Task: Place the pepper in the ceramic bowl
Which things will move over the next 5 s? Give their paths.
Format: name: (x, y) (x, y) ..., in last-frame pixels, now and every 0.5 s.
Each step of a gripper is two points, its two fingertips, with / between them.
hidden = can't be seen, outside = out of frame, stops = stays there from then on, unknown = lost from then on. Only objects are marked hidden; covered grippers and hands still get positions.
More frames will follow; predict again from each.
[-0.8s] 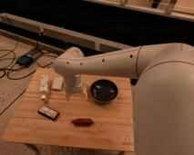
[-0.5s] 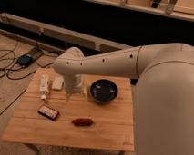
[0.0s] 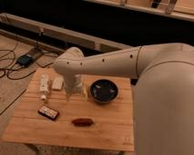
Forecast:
robot's right gripper: (68, 102)/(87, 100) (68, 102)/(87, 100) (68, 102)/(87, 100) (68, 102)/(87, 100) (68, 102)/(87, 100) (69, 112)/(88, 106) (69, 124)/(86, 114) (68, 132)/(83, 120) (70, 133)/(85, 121) (72, 132)/(86, 120) (73, 132)/(87, 119)

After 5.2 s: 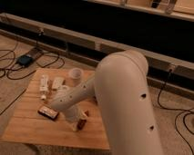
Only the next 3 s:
dark red pepper: (82, 121) (81, 119) (81, 115) (84, 104) (96, 97) (98, 95) (100, 93)
robot's right gripper: (73, 132)/(87, 119) (79, 128)/(84, 124) (82, 123)/(83, 122) (84, 110)/(86, 110) (95, 103)/(96, 103) (98, 98)/(105, 97) (93, 95)/(110, 95)

